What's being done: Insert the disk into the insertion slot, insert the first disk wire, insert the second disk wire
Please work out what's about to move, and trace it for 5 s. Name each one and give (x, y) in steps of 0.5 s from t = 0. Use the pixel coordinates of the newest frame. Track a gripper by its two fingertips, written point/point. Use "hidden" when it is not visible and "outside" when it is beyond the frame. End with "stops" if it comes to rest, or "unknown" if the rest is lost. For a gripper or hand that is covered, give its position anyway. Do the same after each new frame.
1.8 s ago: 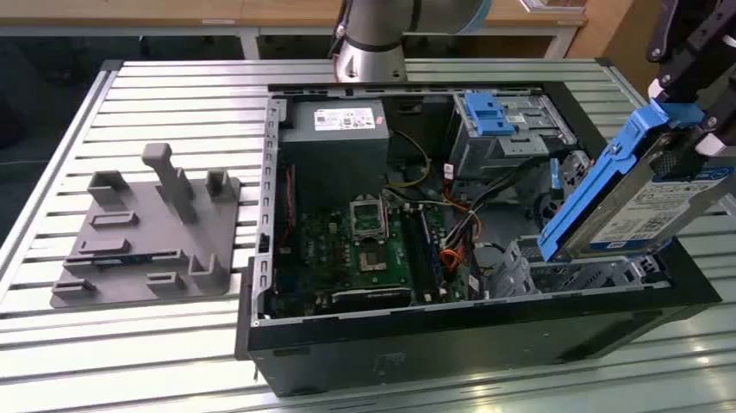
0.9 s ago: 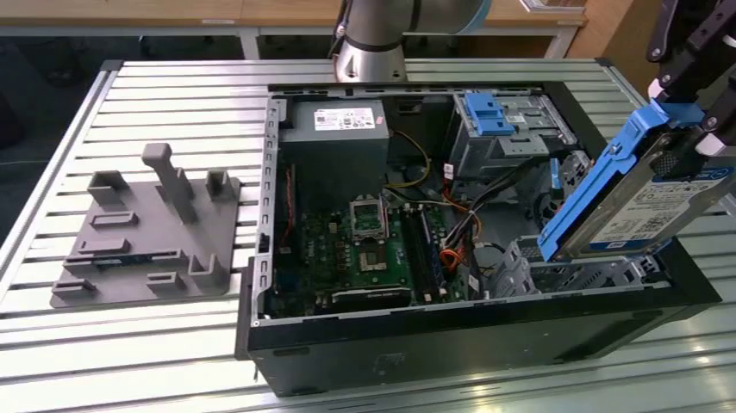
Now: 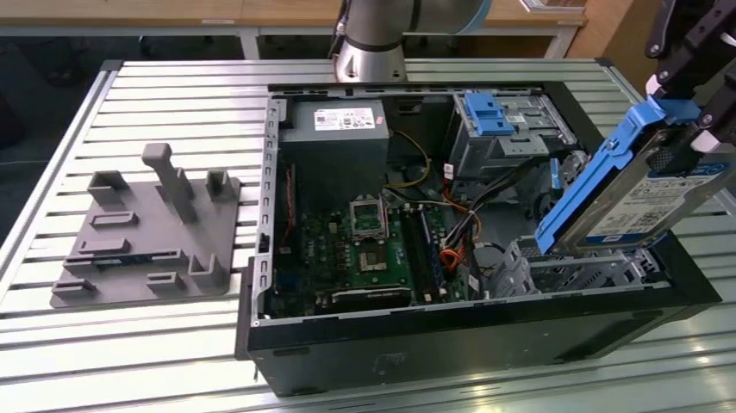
gripper: (638, 135)/(660, 163) (633, 128)/(654, 157) (633, 127)/(653, 156) (632, 128)/(652, 156) (632, 127)/(652, 156) (640, 127)/(660, 156) (646, 127)/(666, 155) (641, 127)/(661, 154) (634, 128)/(653, 155) (628, 130)/(648, 157) (626, 133)/(645, 160)

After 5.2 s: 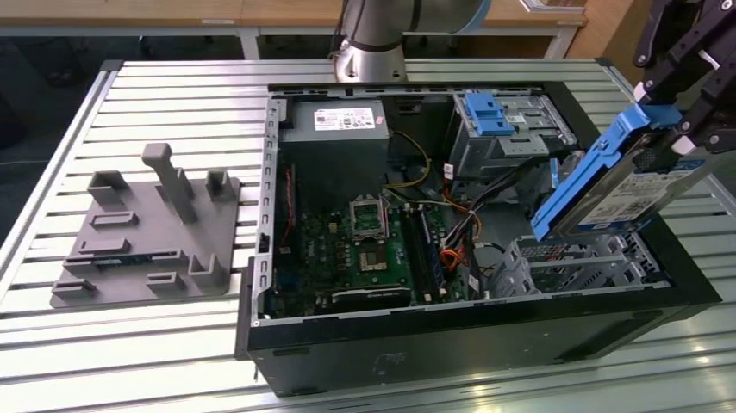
hard disk in blue caddy: (637, 173) (635, 177) (632, 180) (630, 184) (627, 188) (626, 189) (625, 190) (624, 191) stops
gripper: (625, 135)/(644, 162) (623, 139)/(642, 165) (620, 144)/(639, 170) (617, 148)/(635, 175) (614, 152)/(632, 178) (614, 153)/(631, 179) (613, 154)/(631, 180) (612, 156)/(630, 182) (611, 157)/(628, 184) stops

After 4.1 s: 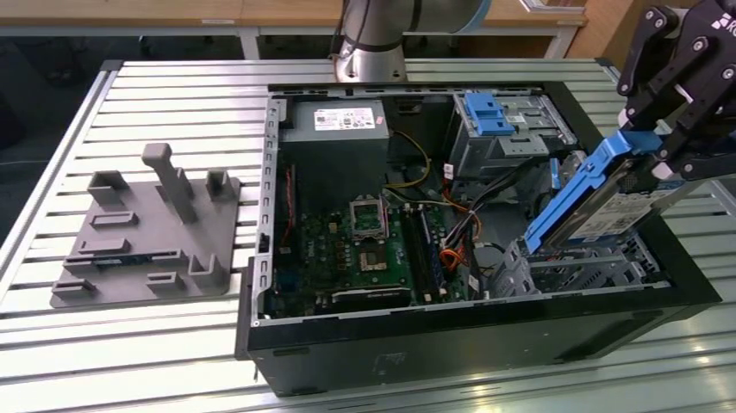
gripper: (611, 158)/(628, 184) (610, 159)/(627, 186) (610, 162)/(627, 188) (609, 163)/(626, 190) (609, 165)/(626, 192) (608, 168)/(624, 195) (607, 170)/(624, 196) stops

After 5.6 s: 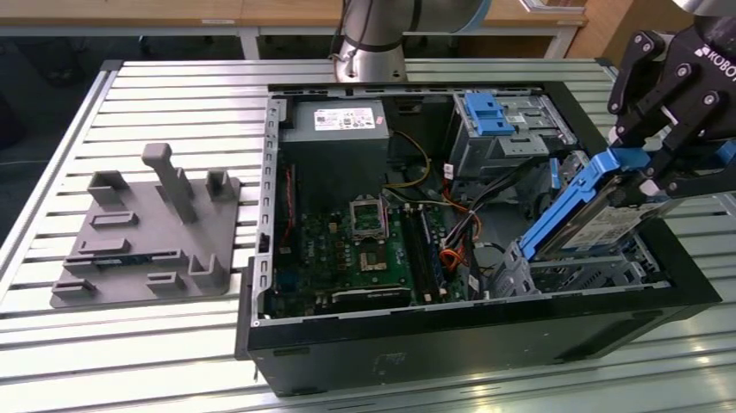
hard disk in blue caddy: (613, 204) (609, 209) (604, 213) (600, 218) (595, 222) (591, 227) (573, 247) (556, 267) stops
gripper: (602, 173)/(618, 199) (598, 179)/(614, 205) (594, 184)/(609, 210) (590, 189)/(605, 215) (585, 196)/(599, 221) (580, 202)/(594, 228) (577, 206)/(591, 232) (574, 197)/(597, 240) stops

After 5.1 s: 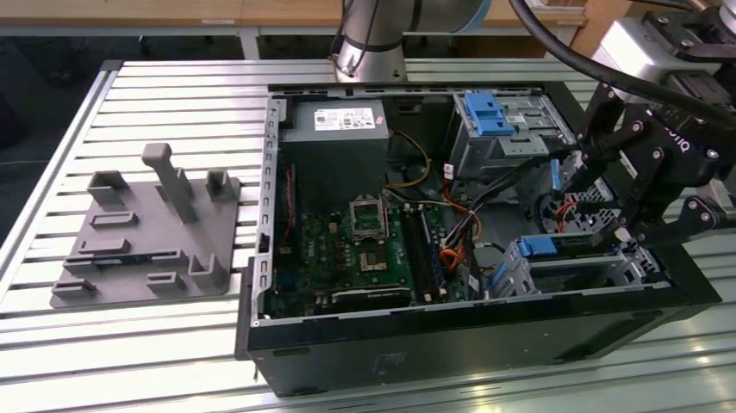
gripper: (573, 193)/(598, 241) (571, 191)/(597, 238) (571, 188)/(598, 234) (575, 195)/(604, 239) (576, 197)/(602, 241) (578, 200)/(606, 242) (575, 192)/(602, 230) (575, 188)/(594, 214) (578, 183)/(593, 203) stops

